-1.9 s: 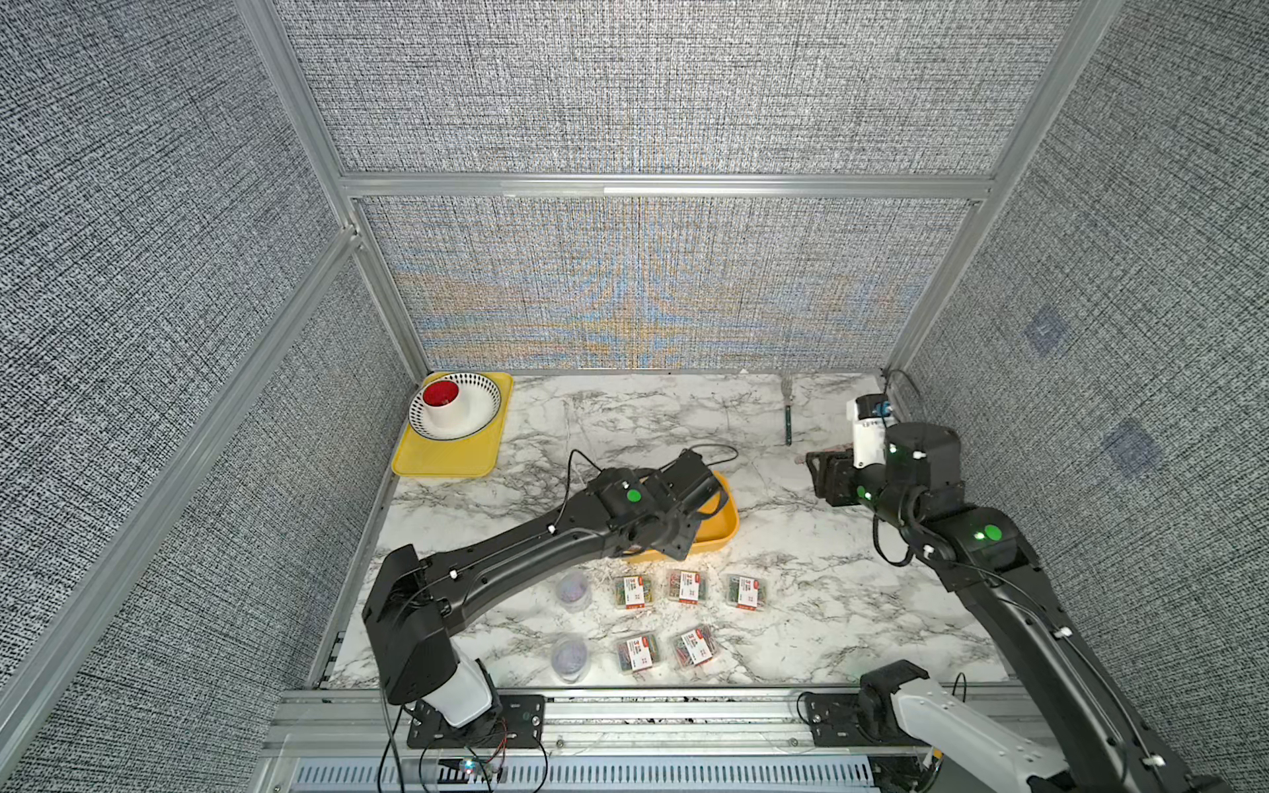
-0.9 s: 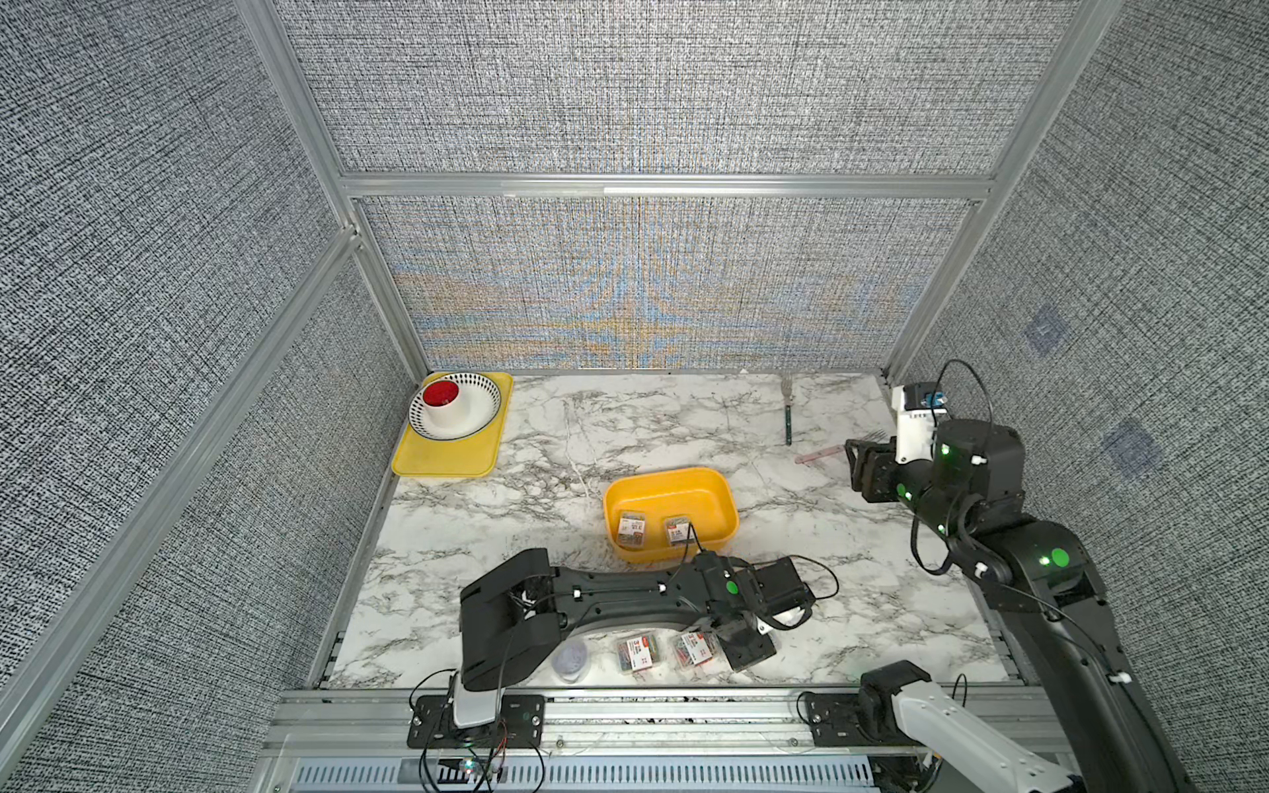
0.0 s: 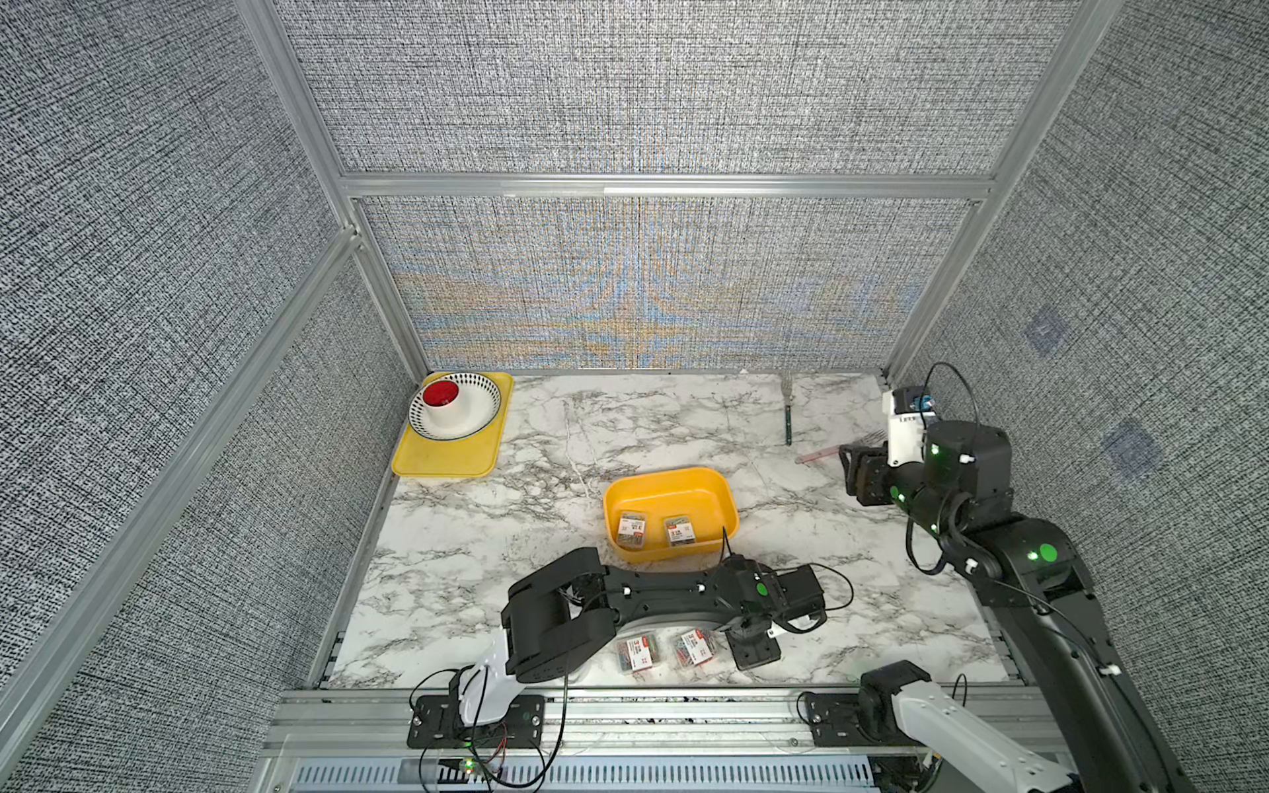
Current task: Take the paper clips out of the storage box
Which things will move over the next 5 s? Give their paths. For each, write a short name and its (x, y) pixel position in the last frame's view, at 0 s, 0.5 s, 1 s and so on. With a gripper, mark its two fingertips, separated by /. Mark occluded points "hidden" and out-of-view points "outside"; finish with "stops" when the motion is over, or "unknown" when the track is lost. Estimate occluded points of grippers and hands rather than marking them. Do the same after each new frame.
robot's left gripper: (744, 626)/(756, 660) (744, 620)/(759, 661) (741, 570)/(760, 614) (597, 482)/(639, 509) (494, 486)/(547, 493) (478, 515)/(530, 516) stops
robot's right gripper: (842, 448)/(884, 445) (842, 448)/(884, 446) (840, 443)/(882, 440) (803, 454)/(838, 449) (763, 470)/(792, 463) (696, 519)/(717, 495) (673, 531)/(684, 501) (682, 524)/(685, 492) (677, 542)/(678, 506) (669, 541)/(671, 505) (673, 510)/(679, 474)

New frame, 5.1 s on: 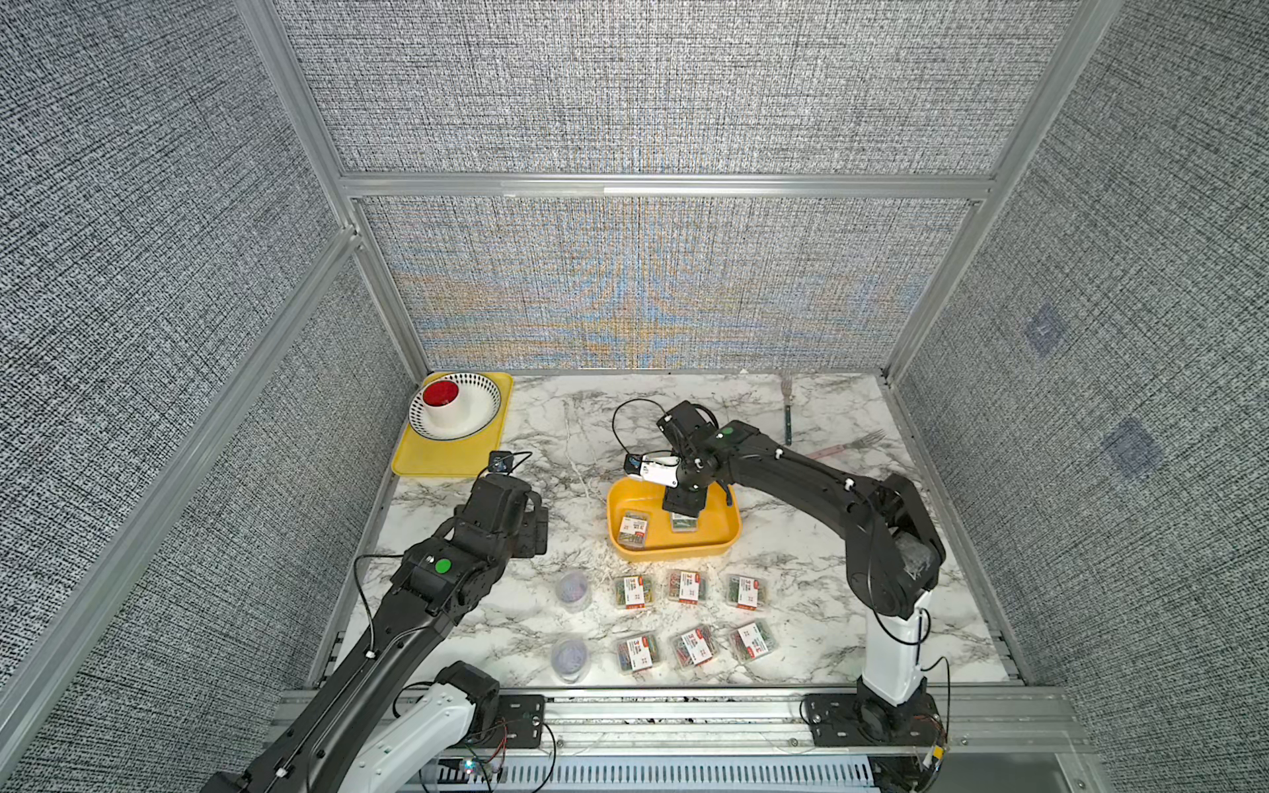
clear paper clip box: (684, 517) (684, 515) (684, 516) (682, 519) (684, 521) hidden hidden hidden hidden (795, 585) (795, 585)
robot's right gripper: (671, 508)/(677, 472) (660, 491)/(680, 465) (667, 503)/(697, 492) (668, 513)/(699, 507) (671, 515)/(694, 511) (673, 468)/(698, 466) (769, 479)/(795, 490) (813, 536)/(833, 557) (801, 569)/(817, 593) (794, 571)/(808, 595) (791, 566)/(812, 602)

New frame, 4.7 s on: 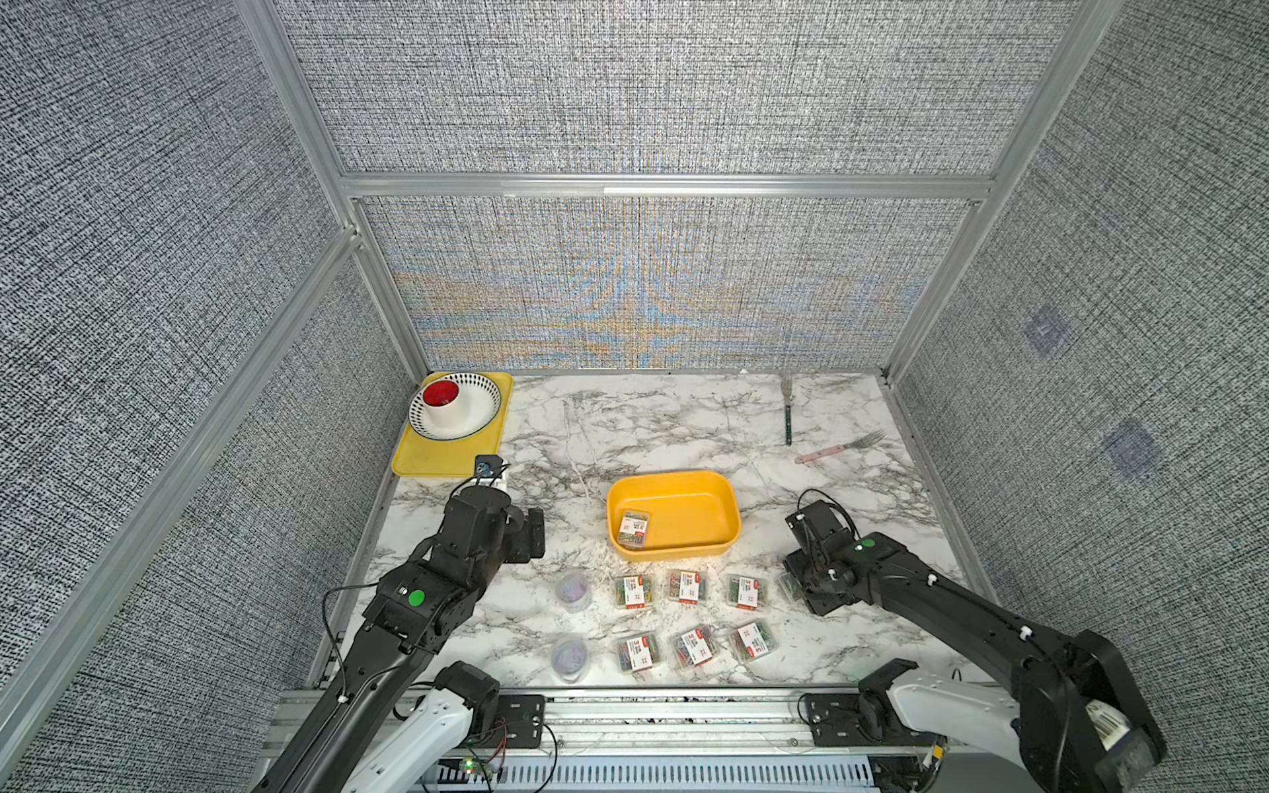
clear paper clip box: (634, 529) (634, 529) (634, 529) (634, 529) (634, 529) (634, 529) (634, 529) (639, 528) (654, 521) (673, 512) hidden
robot's left gripper: (485, 511)/(538, 512) (485, 511)/(538, 511) (489, 513)/(541, 513) (563, 501)/(601, 504) (636, 514)/(668, 523) (629, 519)/(666, 534) (619, 522)/(657, 537) (626, 523)/(660, 535) (647, 510)/(671, 519) (654, 493)/(679, 503) (734, 539)/(759, 558)
robot's right gripper: (793, 571)/(808, 596) (788, 556)/(810, 595) (806, 531)/(831, 569) (806, 496)/(842, 520) (822, 493)/(861, 511) (821, 493)/(858, 507) (821, 498)/(859, 512) (822, 501)/(859, 515) (821, 503)/(857, 517) (820, 498)/(855, 511) (909, 432)/(957, 450)

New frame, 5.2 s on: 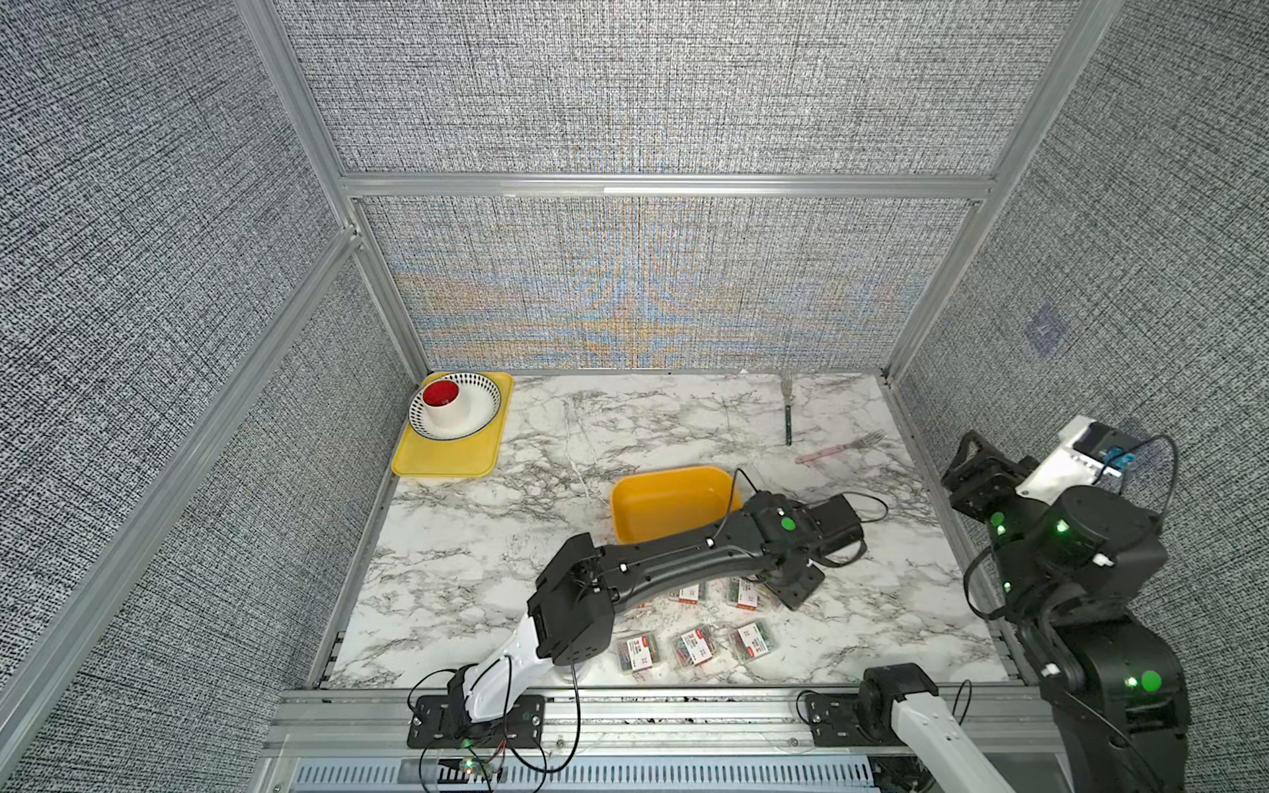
robot's left gripper: (773, 570)/(797, 593) (813, 613)/(836, 639) (811, 613)/(832, 641) (813, 611)/(833, 641) (809, 613)/(830, 644) (802, 624)/(823, 656) (802, 620)/(825, 656) (799, 559)/(828, 602) (603, 468)/(647, 497) (452, 496)/(517, 493) (423, 530)/(481, 508)
robot's right gripper: (968, 432)/(1020, 457) (1000, 435)/(1052, 466) (990, 439)/(1040, 469) (977, 437)/(1026, 465) (977, 438)/(1026, 465) (975, 438)/(1023, 465) (972, 438)/(1021, 465) (963, 433)/(1011, 459) (837, 465)/(874, 476) (830, 482)/(868, 489) (818, 495)/(858, 499)

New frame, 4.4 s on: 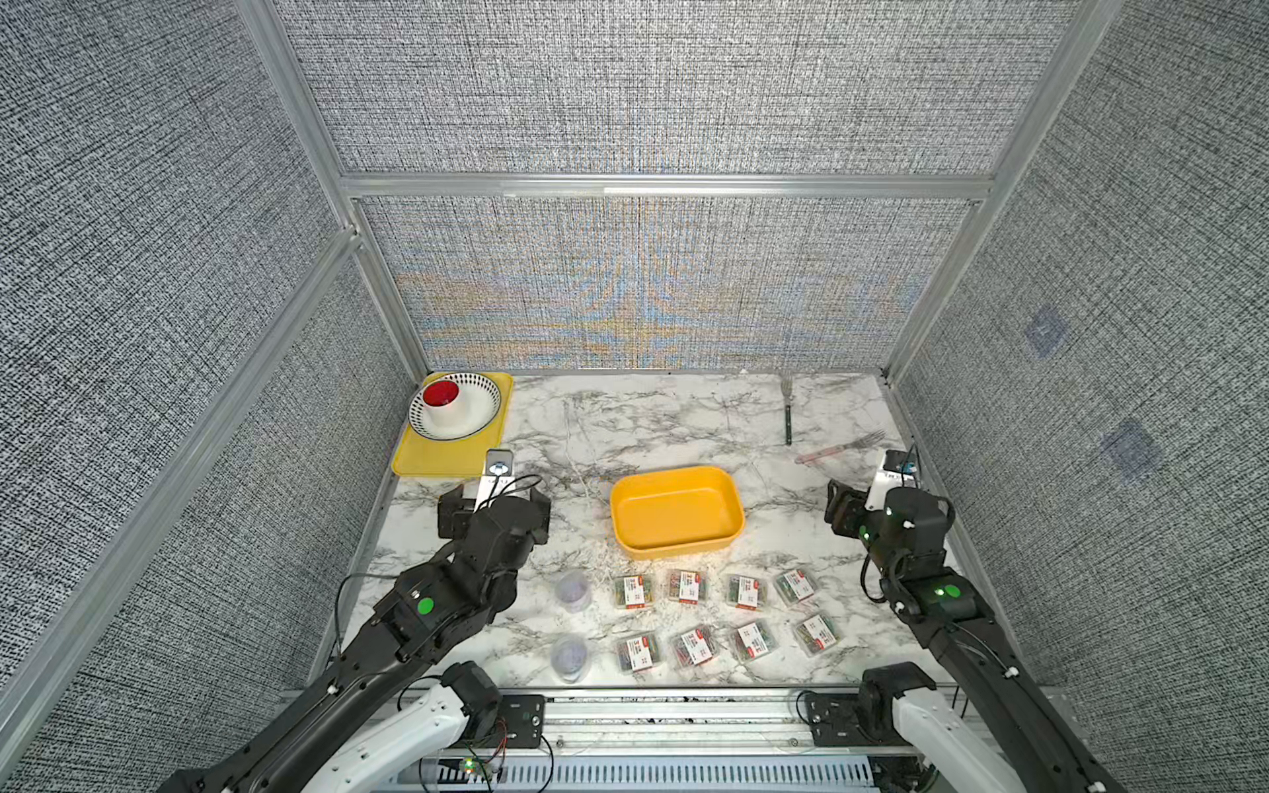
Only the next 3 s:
robot's left gripper: (465, 488)/(531, 490) (424, 528)/(483, 508) (428, 529)/(482, 510) (453, 486)/(502, 476) (461, 480)/(511, 473) stops

